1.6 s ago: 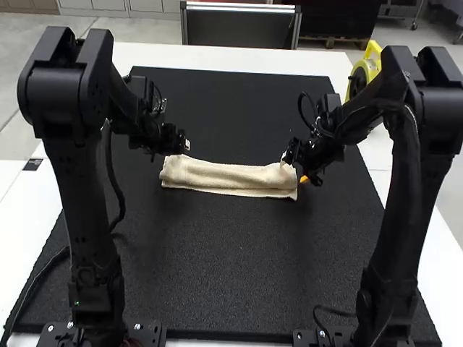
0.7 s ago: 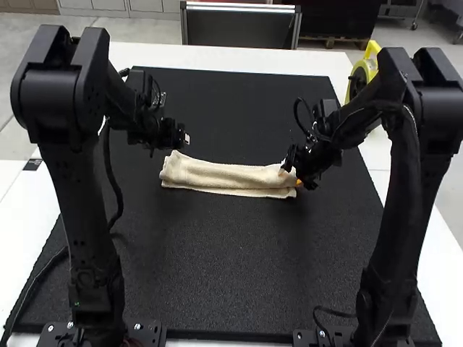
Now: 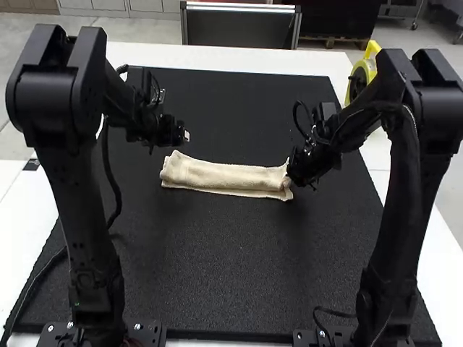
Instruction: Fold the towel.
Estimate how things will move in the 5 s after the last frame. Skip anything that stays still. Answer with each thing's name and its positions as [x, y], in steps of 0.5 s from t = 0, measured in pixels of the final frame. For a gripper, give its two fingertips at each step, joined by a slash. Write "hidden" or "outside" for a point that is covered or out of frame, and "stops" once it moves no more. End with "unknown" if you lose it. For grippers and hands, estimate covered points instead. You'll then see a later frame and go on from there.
cream towel: [227, 178] [236, 177] [244, 176] [248, 174] [245, 173] [240, 169] [234, 170] [224, 170] [220, 171] [216, 171] [213, 170]
robot's left gripper: [165, 138]/[189, 134] [163, 126]/[187, 122] [155, 112]/[180, 107] [150, 107]/[175, 102] [147, 108]/[173, 102] [146, 100]/[172, 94] [144, 105]/[170, 98] [141, 107]/[168, 100] stops
robot's right gripper: [285, 174]/[285, 174] [295, 172]/[295, 172] [307, 161]/[307, 161] [305, 160]/[305, 160] [288, 147]/[288, 147] [267, 138]/[267, 138] [244, 144]/[244, 144] [218, 148]/[218, 148] [208, 151]/[208, 151] [199, 149]/[199, 149] [184, 142]/[203, 149]

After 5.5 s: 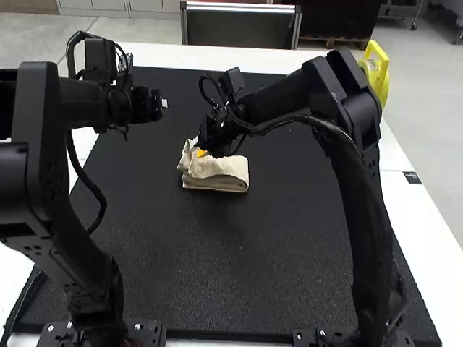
robot's left gripper: [139, 107]/[166, 99] [139, 107]/[166, 99] [139, 106]/[166, 98] [139, 105]/[166, 98] [137, 105]/[164, 97] [137, 105]/[164, 97] [138, 105]/[164, 97] [137, 102]/[164, 94] [134, 88]/[162, 80] [120, 57]/[153, 51] [122, 97]/[155, 93]
robot's right gripper: [189, 143]/[198, 146] [195, 151]/[195, 151] [196, 155]/[196, 155] [189, 162]/[189, 162] [183, 169]/[183, 169] [181, 169]/[181, 169] [185, 161]/[185, 161] [186, 130]/[186, 130] [250, 82]/[250, 82] [321, 53]/[321, 53] [341, 97]/[341, 97]

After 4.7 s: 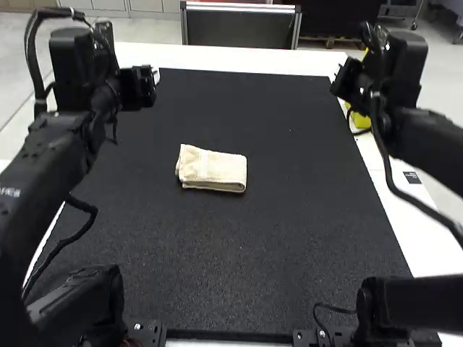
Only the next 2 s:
robot's left gripper: [124, 74]/[157, 68] [118, 94]/[152, 90] [121, 103]/[155, 105] [129, 127]/[161, 127] [105, 143]/[141, 141]
robot's right gripper: [337, 60]/[337, 60] [344, 99]/[344, 99] [341, 120]/[341, 120] [344, 141]/[344, 141] [350, 148]/[350, 148]

